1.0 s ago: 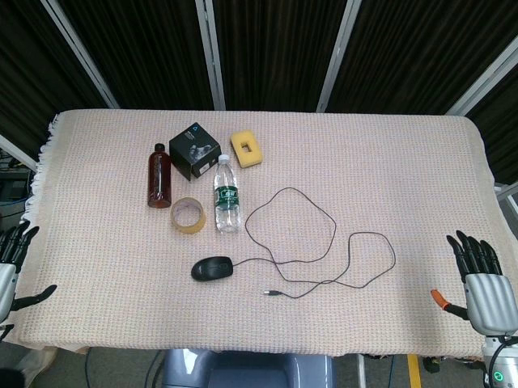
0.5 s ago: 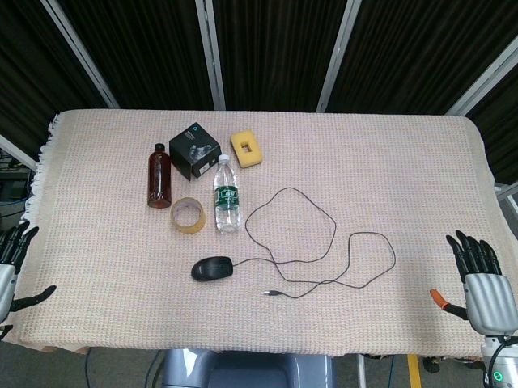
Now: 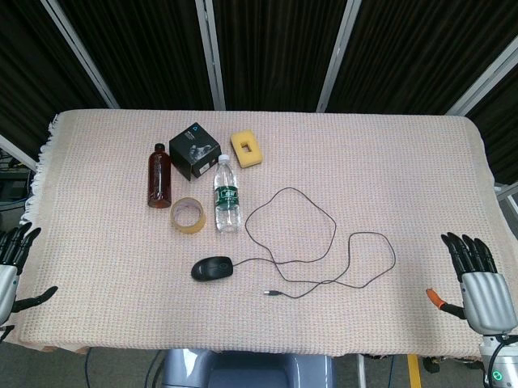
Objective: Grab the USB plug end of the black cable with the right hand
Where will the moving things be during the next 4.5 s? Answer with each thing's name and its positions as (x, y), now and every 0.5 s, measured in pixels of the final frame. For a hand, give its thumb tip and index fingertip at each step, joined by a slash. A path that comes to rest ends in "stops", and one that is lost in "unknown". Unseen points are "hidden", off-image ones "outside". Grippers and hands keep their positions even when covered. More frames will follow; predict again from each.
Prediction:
right robot hand: (427, 290)/(442, 235) (367, 282)/(359, 244) (310, 302)/(298, 276) (294, 299)/(286, 276) (285, 300)/(278, 283) (279, 301)/(275, 288) (274, 301)/(271, 292) (272, 301)/(271, 295) (269, 293)/(269, 288) (274, 267)/(274, 262)

